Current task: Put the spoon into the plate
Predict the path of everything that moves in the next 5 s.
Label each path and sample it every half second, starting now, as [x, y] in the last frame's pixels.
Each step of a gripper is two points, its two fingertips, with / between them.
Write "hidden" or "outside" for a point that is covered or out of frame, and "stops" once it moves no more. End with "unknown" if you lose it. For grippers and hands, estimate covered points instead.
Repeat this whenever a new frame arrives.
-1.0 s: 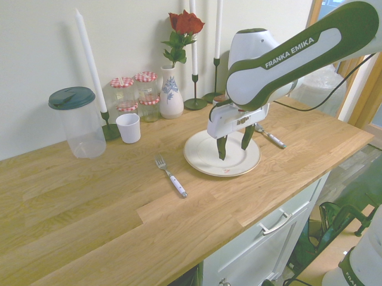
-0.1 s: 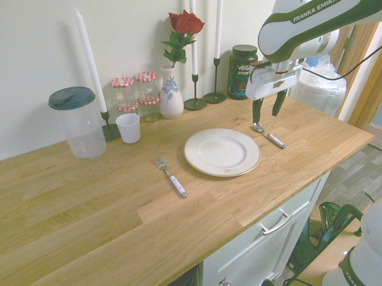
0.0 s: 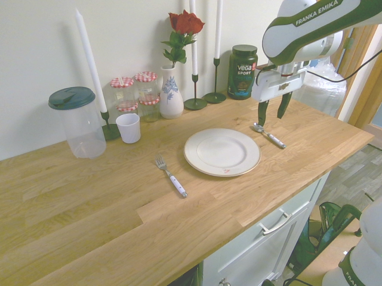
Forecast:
spoon with white handle: [269, 135] [269, 135] [269, 135] [269, 135] [268, 135] [267, 133] [254, 113] [228, 120] [219, 137] [219, 150] [218, 152]
gripper: [280, 116]/[263, 123] [292, 132]/[275, 139] [290, 134]/[274, 140] [283, 137]/[271, 141] [277, 138]/[272, 140] [274, 136]/[274, 137] [267, 113]/[266, 113] [233, 122]/[232, 123] [227, 139]/[226, 140] [228, 153]/[227, 154] [225, 155]/[225, 156]

